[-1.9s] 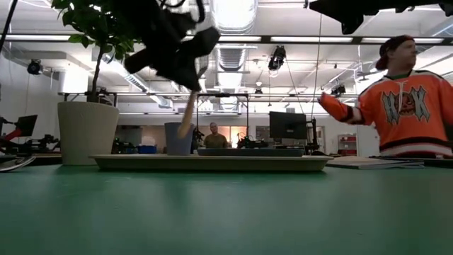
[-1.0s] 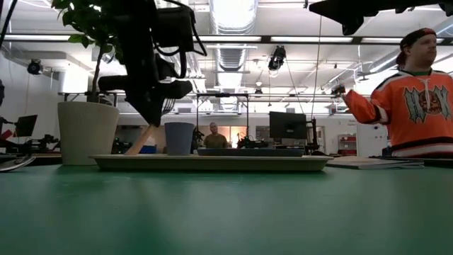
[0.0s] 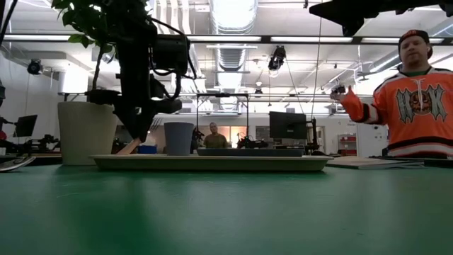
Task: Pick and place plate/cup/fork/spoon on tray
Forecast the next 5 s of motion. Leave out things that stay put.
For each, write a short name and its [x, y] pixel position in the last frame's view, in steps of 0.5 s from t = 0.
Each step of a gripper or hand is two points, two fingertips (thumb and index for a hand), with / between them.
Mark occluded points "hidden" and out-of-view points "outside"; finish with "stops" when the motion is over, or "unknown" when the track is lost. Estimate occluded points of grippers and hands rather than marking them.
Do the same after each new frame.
left gripper: [139, 141]/[144, 142] [147, 142]/[152, 142] [151, 145]/[156, 146] [142, 155]/[148, 156] [141, 156]/[147, 157] [124, 152]/[129, 153] [76, 144]/[79, 146] [29, 136]/[30, 139] [0, 136]/[0, 139] [0, 147]/[0, 151] [0, 159]/[0, 163]
hand on the left: [350, 86]/[334, 94] [346, 88]/[332, 95] [347, 85]/[334, 90] [364, 73]/[353, 73] [367, 74]/[354, 75] [365, 78]/[347, 81] [367, 74]/[350, 74] [369, 70]/[353, 67] [375, 67]/[361, 61] [385, 65]/[374, 57] [396, 63]/[387, 53]

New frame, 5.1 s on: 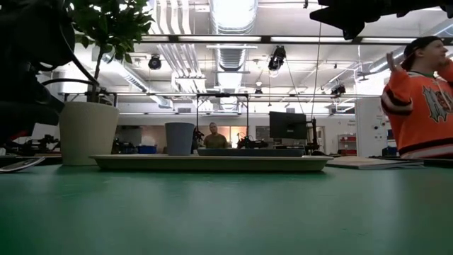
spoon with wooden handle: [17, 165] [38, 147] [58, 128] [81, 115] [113, 125] [145, 136] [159, 141] hidden hidden hidden hidden
left gripper: [0, 161]/[0, 166] [36, 145]/[39, 147] [73, 128]/[77, 127] [106, 116]/[113, 114] [127, 126]/[133, 126] [149, 137]/[154, 137] [157, 143]/[163, 144] [153, 139]/[160, 140] [147, 132]/[156, 133] [128, 112]/[136, 114] [105, 90]/[112, 92]
right gripper: [309, 13]/[309, 16] [309, 13]/[310, 17] [309, 13]/[310, 17] [309, 13]/[310, 17] [309, 13]/[310, 17] [309, 13]/[310, 17] [309, 13]/[310, 17] [312, 10]/[310, 17] [317, 5]/[310, 18] [335, 5]/[326, 18] [357, 6]/[345, 18]
hand on the left: [398, 62]/[390, 52] [397, 71]/[390, 66] [397, 80]/[390, 79] [391, 87]/[384, 90] [364, 92]/[359, 95] [338, 97]/[334, 99] [316, 100]/[312, 103] [276, 96]/[272, 98] [221, 87]/[217, 89] [158, 86]/[153, 88] [93, 86]/[88, 89]
hand on the right: outside outside outside outside outside [399, 73]/[401, 69] [367, 77]/[370, 74] outside outside outside outside

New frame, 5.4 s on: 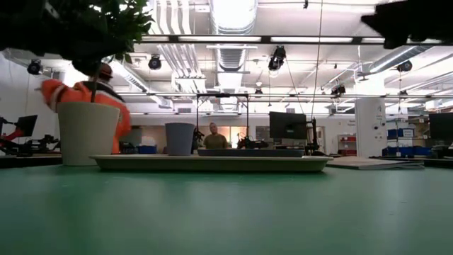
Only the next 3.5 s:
left gripper: [86, 72]/[93, 75] [97, 48]/[102, 52] [105, 38]/[109, 42] [108, 47]/[112, 52] [110, 61]/[114, 65] [111, 75]/[116, 79] [111, 87]/[116, 91] [110, 98]/[115, 101]
right gripper: [374, 8]/[361, 18] [370, 18]/[358, 28] [368, 23]/[357, 33] stops

